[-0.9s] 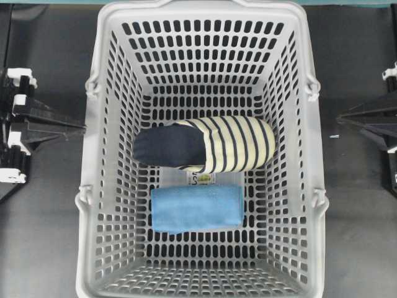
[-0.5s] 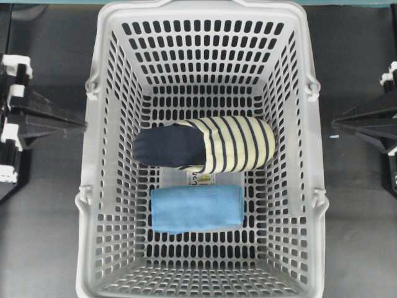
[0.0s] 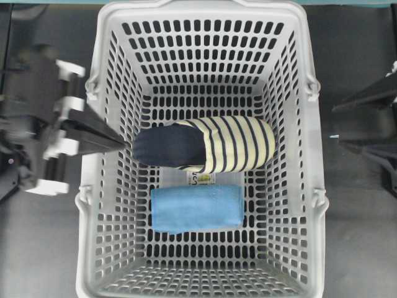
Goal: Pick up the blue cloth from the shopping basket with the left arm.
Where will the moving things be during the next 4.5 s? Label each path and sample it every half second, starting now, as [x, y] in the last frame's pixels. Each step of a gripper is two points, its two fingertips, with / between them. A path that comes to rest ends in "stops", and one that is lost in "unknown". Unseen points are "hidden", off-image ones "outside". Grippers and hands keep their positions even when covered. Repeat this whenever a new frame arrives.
blue cloth: [197, 208] [197, 208] [197, 208] [196, 208] [194, 205] [191, 197] [189, 192] [187, 190] [184, 181] [182, 175]
robot's left gripper: [139, 139]/[139, 144] [194, 145]/[192, 200] [218, 180]/[217, 229] [219, 186]/[218, 231] [219, 205]/[219, 215] [229, 191]/[229, 203] [226, 183]/[225, 198] [221, 183]/[220, 198] [186, 174]/[184, 188] unknown

